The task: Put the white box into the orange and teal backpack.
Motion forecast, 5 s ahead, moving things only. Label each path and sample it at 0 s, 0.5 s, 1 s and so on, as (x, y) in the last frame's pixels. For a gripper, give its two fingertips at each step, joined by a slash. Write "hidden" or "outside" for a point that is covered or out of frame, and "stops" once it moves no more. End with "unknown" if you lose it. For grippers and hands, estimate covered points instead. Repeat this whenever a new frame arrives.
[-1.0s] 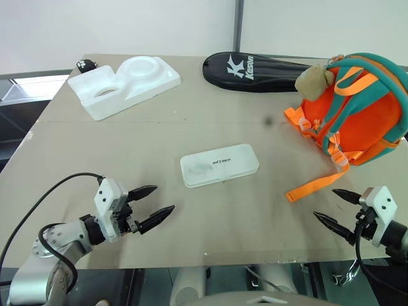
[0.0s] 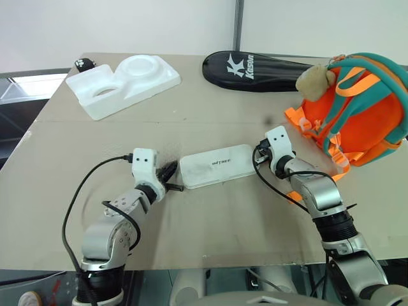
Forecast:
white flat box: (219, 166) (220, 173) (228, 179) (228, 178) (222, 172) (214, 163) (203, 123) (180, 135) (157, 128) (145, 120) (162, 117)
orange and teal backpack: (357, 110) (357, 110) (357, 110) (357, 110) (357, 110) (357, 110) (359, 106) (357, 102) (285, 106) (264, 122) (264, 125)
beige plush keychain: (314, 82) (314, 82) (314, 82) (314, 82) (314, 82) (314, 82) (320, 78) (313, 71) (245, 67) (217, 119) (219, 136)
left gripper: (177, 161)/(184, 189) (176, 166)/(184, 189) (170, 173)/(187, 178) (199, 180)/(204, 178) (204, 174)/(209, 171) (205, 165)/(208, 162) (196, 128)/(199, 124) (175, 139)/(177, 135) (156, 134)/(158, 130) (145, 131)/(147, 126) (160, 130)/(163, 127)
right gripper: (260, 147)/(254, 164) (260, 164)/(261, 181) (267, 168)/(271, 184) (270, 165)/(270, 181) (293, 152)/(277, 164) (351, 133)/(319, 135) (351, 91)/(327, 96) (328, 82)/(318, 81) (271, 58)/(266, 56) (251, 123)/(247, 121) (253, 138)/(249, 137)

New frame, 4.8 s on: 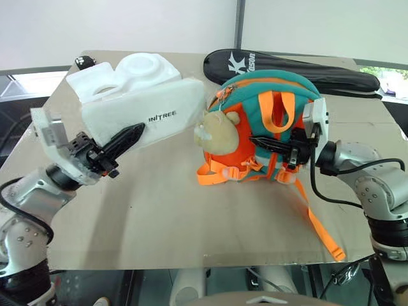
white flat box: (145, 115) (188, 120) (233, 122) hidden hidden hidden hidden hidden hidden hidden hidden
orange and teal backpack: (264, 126) (265, 123) (265, 121) (265, 126) (263, 124) (262, 121) (258, 119) (258, 119) (257, 116) (262, 112) (266, 111)
beige plush keychain: (217, 133) (223, 140) (224, 145) (227, 147) (226, 142) (226, 138) (222, 135) (225, 135) (197, 144) (186, 144) (189, 131)
left gripper: (143, 128)/(145, 124) (186, 132)/(189, 131) (228, 132)/(231, 135) (184, 129)/(194, 138) (199, 131)/(207, 135) (214, 133)/(219, 133) (212, 136)/(217, 136) (216, 143)/(221, 143) (186, 153)/(190, 153) (176, 151)/(179, 153) (181, 137)/(184, 139)
right gripper: (253, 140)/(249, 138) (252, 136)/(249, 135) (251, 136)/(247, 135) (259, 139)/(255, 138) (261, 131)/(257, 131) (263, 123)/(259, 123) (269, 116)/(265, 117) (270, 114)/(267, 115) (279, 104)/(276, 105) (290, 95)/(286, 97) (296, 103)/(293, 105)

